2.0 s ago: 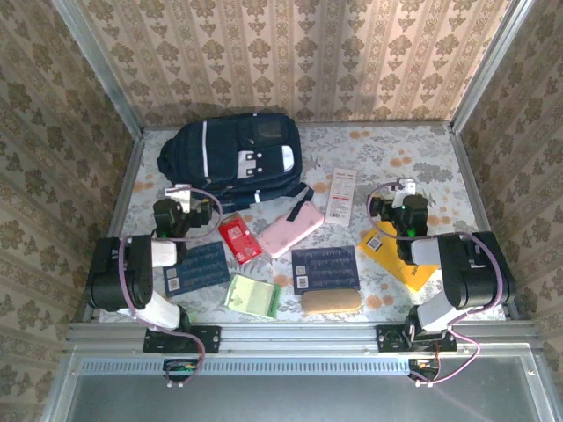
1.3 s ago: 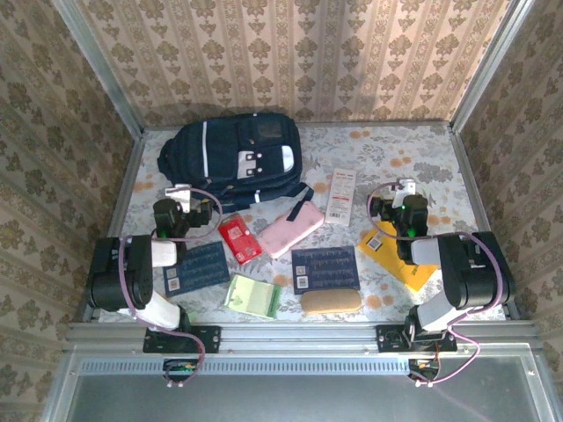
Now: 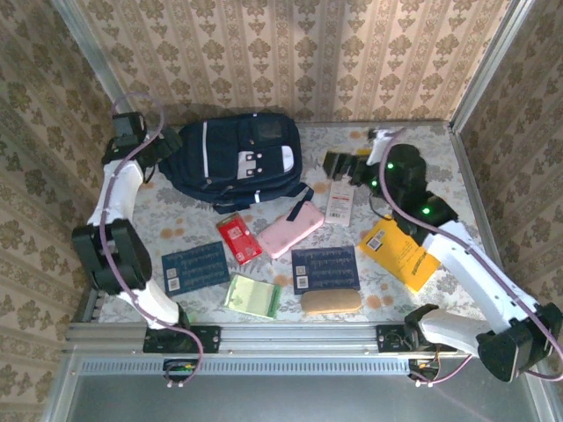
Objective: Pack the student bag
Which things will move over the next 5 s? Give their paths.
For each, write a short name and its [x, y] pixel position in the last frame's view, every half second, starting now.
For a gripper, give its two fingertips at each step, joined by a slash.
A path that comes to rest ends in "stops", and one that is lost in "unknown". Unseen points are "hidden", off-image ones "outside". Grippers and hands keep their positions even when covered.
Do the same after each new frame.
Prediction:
navy blue backpack: [235, 160] [235, 160] [249, 160] [261, 152] [271, 142] [291, 147] [297, 160] [297, 159] stops
flat white printed packet: [341, 197] [341, 197] [341, 197] [341, 197] [345, 200] [355, 209] [360, 217] stops
robot's left gripper: [149, 157]/[174, 140] [184, 169]/[199, 156] [205, 163]/[208, 161] [219, 141]/[219, 141] [238, 112]/[239, 112] [267, 121]/[268, 121] [268, 135]/[268, 135] [268, 134]/[269, 134] [266, 132]/[266, 132] stops
robot's right gripper: [328, 153]/[357, 152] [308, 195]/[325, 194] [307, 199]/[321, 199] [317, 198]/[333, 198] [322, 198]/[339, 198] [311, 185]/[327, 187] [290, 141]/[299, 148] [278, 140]/[283, 145] [273, 141]/[275, 145] [269, 140]/[271, 143] [270, 138]/[270, 139]

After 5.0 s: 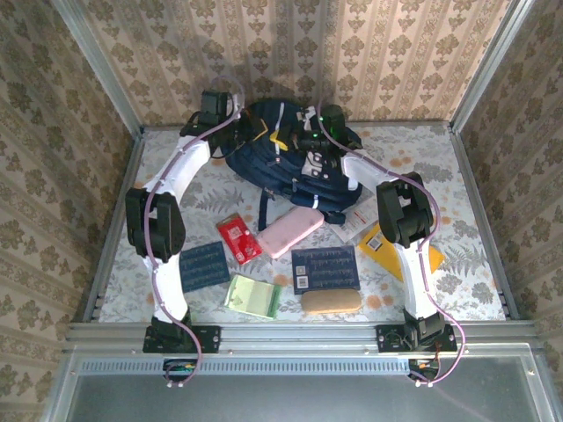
robot's left gripper: [267, 129]/[267, 129] [270, 129]/[271, 129] [271, 128]/[272, 128] [270, 132]/[271, 131] [251, 145]/[261, 142] [254, 187]/[268, 189] [261, 183]/[272, 184] [269, 180]/[274, 180] [267, 182]/[267, 182] [256, 179]/[257, 179] [245, 175]/[246, 175]
robot's right gripper: [270, 139]/[270, 139] [277, 137]/[277, 137] [277, 133]/[277, 137] [276, 139]/[276, 140] [277, 129]/[277, 130] [277, 118]/[277, 119] [277, 118]/[277, 119] [276, 117]/[276, 117] [275, 120]/[276, 121] [274, 124]/[274, 125] [276, 130]/[276, 130]

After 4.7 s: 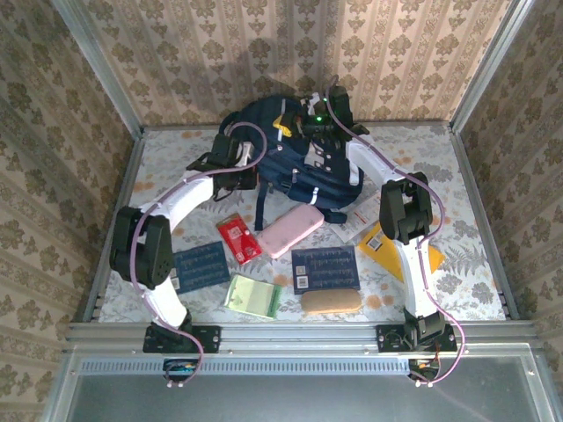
navy blue backpack: [295, 152] [297, 156] [298, 158] [296, 158] [295, 158] [298, 163] [300, 165] [302, 161] [305, 156] [311, 159] [314, 158]
robot's left gripper: [253, 179]/[254, 179] [239, 174]/[240, 174] [238, 173]/[238, 173] [236, 172]/[240, 171] [238, 172]/[238, 172] [239, 181]/[239, 181] [243, 182]/[243, 182] [251, 178]/[251, 178] [262, 187]/[262, 187] [273, 191]/[274, 191] [276, 189]/[277, 189]
robot's right gripper: [274, 124]/[274, 125] [276, 132]/[277, 133] [275, 133]/[275, 133] [271, 130]/[271, 130] [271, 131]/[272, 131] [281, 123]/[292, 127] [292, 180]/[292, 180] [302, 200]/[303, 200] [324, 175]/[326, 176] [306, 175]/[313, 187] [298, 173]/[301, 191]

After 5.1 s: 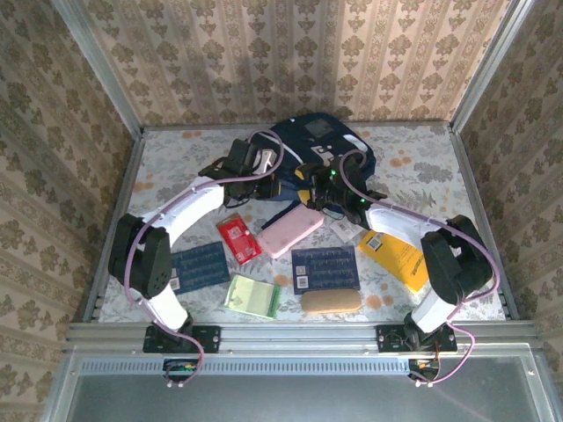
navy blue backpack: [314, 158] [315, 158] [317, 157] [317, 157] [312, 159] [290, 163] [283, 166] [278, 168] stops
robot's left gripper: [277, 189]/[278, 189] [279, 190]/[279, 191] [276, 190]/[277, 190] [270, 187]/[270, 187] [254, 183]/[254, 183] [238, 198]/[239, 198] [254, 203]/[254, 203] [267, 205]/[267, 205] stops
robot's right gripper: [297, 173]/[299, 191] [291, 178]/[291, 179] [295, 177]/[295, 178] [299, 174]/[300, 175] [302, 173]/[302, 174] [279, 170]/[280, 171] [292, 172]/[305, 178] [298, 180]/[308, 192] [284, 184]/[290, 199] [281, 184]/[287, 197] [284, 181]/[284, 181]

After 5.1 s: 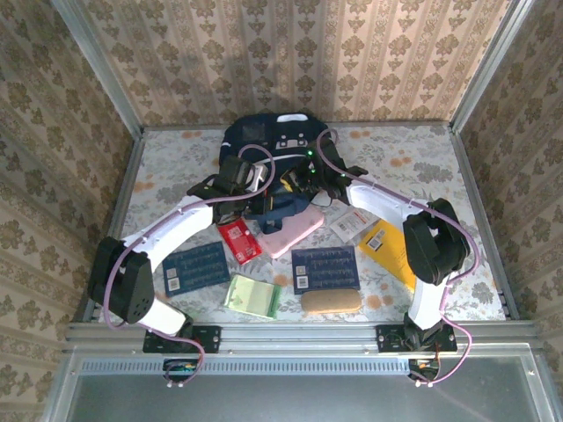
navy blue backpack: [276, 165] [277, 165] [282, 163] [287, 163] [293, 164] [295, 164] [295, 163] [295, 163] [294, 163] [291, 167] [292, 170]
robot's left gripper: [269, 203]/[269, 203] [256, 196]/[256, 196] [248, 184]/[249, 184] [258, 188]/[259, 188] [272, 194]/[273, 194] [274, 194]/[274, 194] [275, 188]/[275, 188] [277, 187]/[277, 187] [275, 185]/[276, 185] [264, 194]/[265, 194] [253, 194]/[253, 194]
robot's right gripper: [284, 180]/[284, 181] [287, 169]/[287, 170] [288, 159]/[288, 160] [290, 164]/[296, 172] [275, 170]/[282, 182] [281, 176]/[282, 177] [279, 171]/[281, 172] [279, 173]/[280, 174] [279, 173]/[280, 174] [279, 175]/[280, 176] [287, 172]/[288, 173]

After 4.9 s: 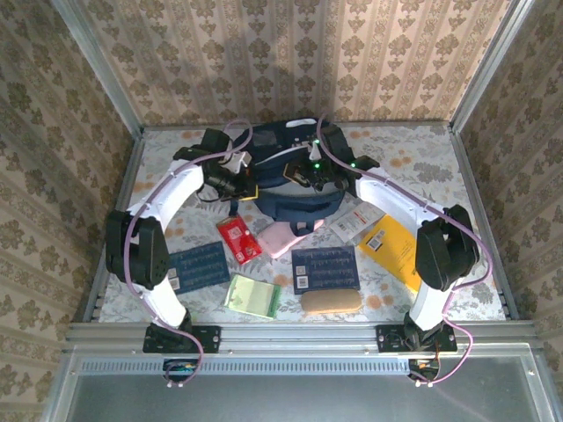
navy blue backpack: [292, 170] [294, 170] [296, 169] [301, 169] [300, 168] [289, 166] [277, 169] [271, 174] [271, 174] [268, 173] [265, 172]
robot's left gripper: [255, 196]/[255, 196] [244, 187]/[244, 187] [245, 169]/[246, 169] [244, 165]/[248, 161] [205, 146]/[213, 136] [232, 157]/[247, 155] [238, 139]/[260, 154] [234, 122]/[252, 135] [246, 134]/[246, 134] [239, 141]/[240, 142] [248, 148]/[248, 149]
robot's right gripper: [287, 173]/[288, 174] [291, 166]/[292, 167] [291, 159]/[292, 160] [293, 154]/[295, 155] [308, 140]/[308, 141] [271, 130]/[271, 131] [255, 125]/[256, 126] [250, 127]/[251, 128] [248, 125]/[250, 128] [264, 126]/[276, 140] [281, 125]/[281, 125]

